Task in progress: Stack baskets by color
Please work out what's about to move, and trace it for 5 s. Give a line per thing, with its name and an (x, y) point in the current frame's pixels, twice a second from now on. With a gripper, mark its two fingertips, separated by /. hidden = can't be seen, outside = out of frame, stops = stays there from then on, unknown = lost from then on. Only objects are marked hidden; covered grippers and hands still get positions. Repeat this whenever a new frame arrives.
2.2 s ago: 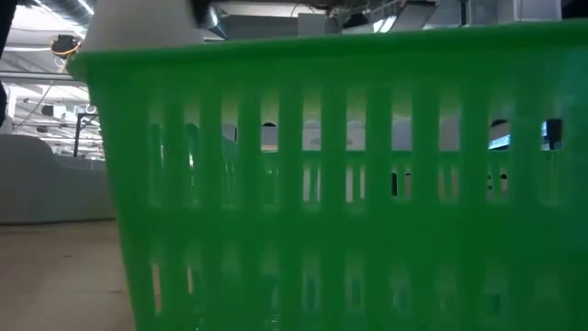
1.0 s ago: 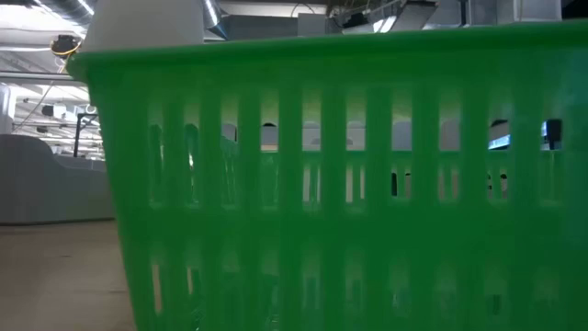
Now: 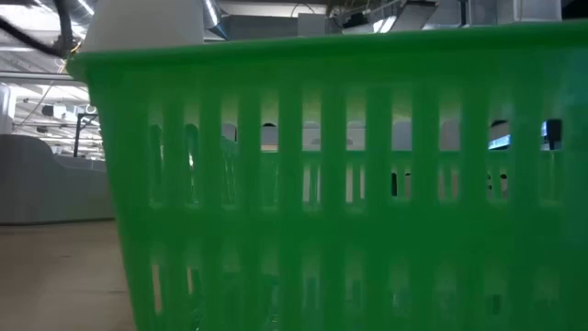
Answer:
gray plastic basket: hidden hidden hidden hidden hidden (16, 34) (66, 45) (64, 83) (59, 118) (56, 120) (54, 118)
left gripper: outside outside outside outside outside outside (129, 7)/(141, 7) (120, 58)/(131, 58) (111, 107)/(120, 107) (105, 110)/(115, 110) (103, 110)/(113, 110)

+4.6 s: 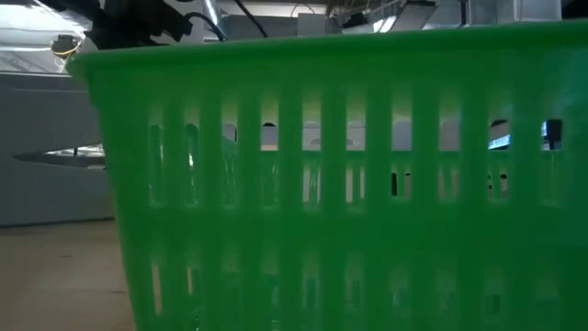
gray plastic basket: (55, 185) (55, 185) (54, 185) (54, 185) (54, 185) (54, 185) (50, 184) (43, 184) stops
gray plastic basket: (55, 120) (53, 118) (51, 114) (54, 136) (55, 146) (55, 147) (53, 121) (50, 79) (51, 82) (48, 100) (47, 137)
left gripper: (105, 110)/(114, 110) (103, 110)/(112, 110) (103, 110)/(112, 110) (108, 120)/(117, 120) (110, 124)/(121, 124) (101, 123)/(125, 124) (97, 113)/(124, 115) (100, 99)/(118, 100) (95, 101)/(124, 103) (85, 110)/(139, 113) (84, 120)/(149, 120)

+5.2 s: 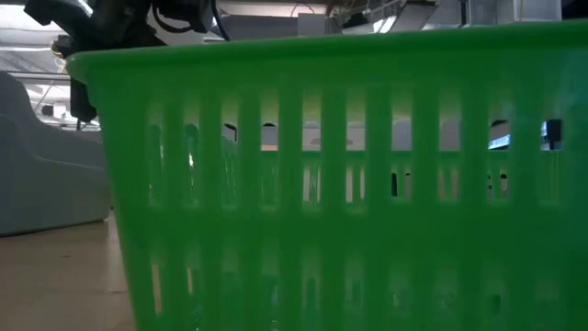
gray plastic basket: hidden hidden hidden hidden hidden hidden hidden hidden (404, 164) (394, 135) (374, 89)
left gripper: (84, 123)/(152, 123) (116, 88)/(171, 89) (172, 52)/(188, 56) (178, 48)/(189, 54) stops
right gripper: outside outside (437, 39)/(457, 35) (411, 67)/(446, 67) (395, 82)/(444, 82) (383, 114)/(442, 115) (390, 159)/(441, 162) (404, 179)/(433, 180) (417, 169)/(429, 169) (413, 130)/(424, 130) (400, 82)/(411, 82)

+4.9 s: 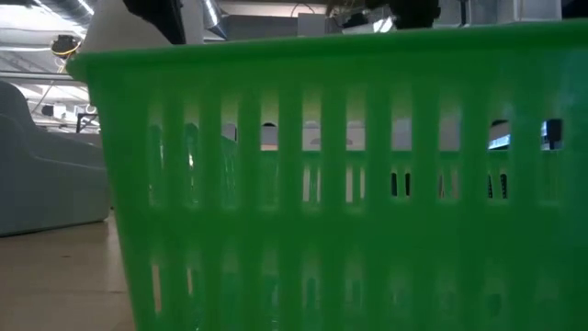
gray plastic basket: (379, 94) (344, 59) (348, 86) (346, 65) (341, 54) (336, 52) (338, 53) (336, 56) (333, 61) (314, 65) (256, 59)
left gripper: (180, 50)/(191, 54) (196, 29)/(207, 28) outside (178, 20)/(276, 20) (183, 26)/(279, 30) (187, 36)/(279, 36) (198, 58)/(279, 54) (208, 66)/(277, 61) (230, 68)/(265, 65) (229, 67)/(241, 65) (182, 50)/(193, 48)
right gripper: (404, 87)/(415, 87) (373, 47)/(384, 47) (388, 74)/(399, 74) (398, 50)/(409, 50) (397, 41)/(408, 41) (394, 40)/(405, 40) (397, 42)/(408, 42) (391, 44)/(403, 44) (386, 46)/(404, 46) (373, 41)/(406, 41) outside

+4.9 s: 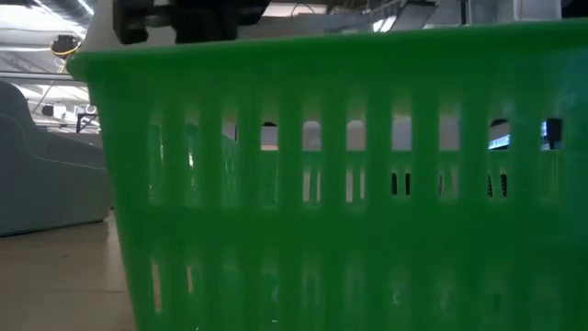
gray plastic basket: (44, 184) (44, 184) (44, 184) (29, 186) (15, 185) (38, 182) stops
gray plastic basket: (46, 160) (46, 160) (46, 160) (31, 159) (17, 156) (39, 152) stops
gray plastic basket: (280, 66) (188, 39) (55, 39) (33, 68) (22, 87) (40, 111) (43, 117) stops
left gripper: (211, 64)/(222, 63) (103, 11)/(114, 9) outside outside outside (0, 22)/(46, 0) (3, 24)/(84, 10) (5, 25)/(103, 9) stops
right gripper: outside outside outside outside outside outside outside (268, 55)/(299, 55) (267, 112)/(297, 112) (287, 170)/(323, 170) (297, 185)/(330, 182)

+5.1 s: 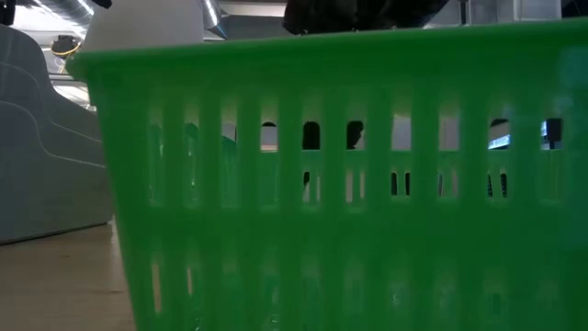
right gripper: (299, 188)/(331, 184) (277, 191)/(299, 188) (198, 195)/(241, 186) (216, 164)/(246, 162) (241, 112)/(263, 112) (279, 150)/(296, 149) (288, 167)/(308, 166) (291, 179)/(314, 178) (293, 186)/(318, 186) stops

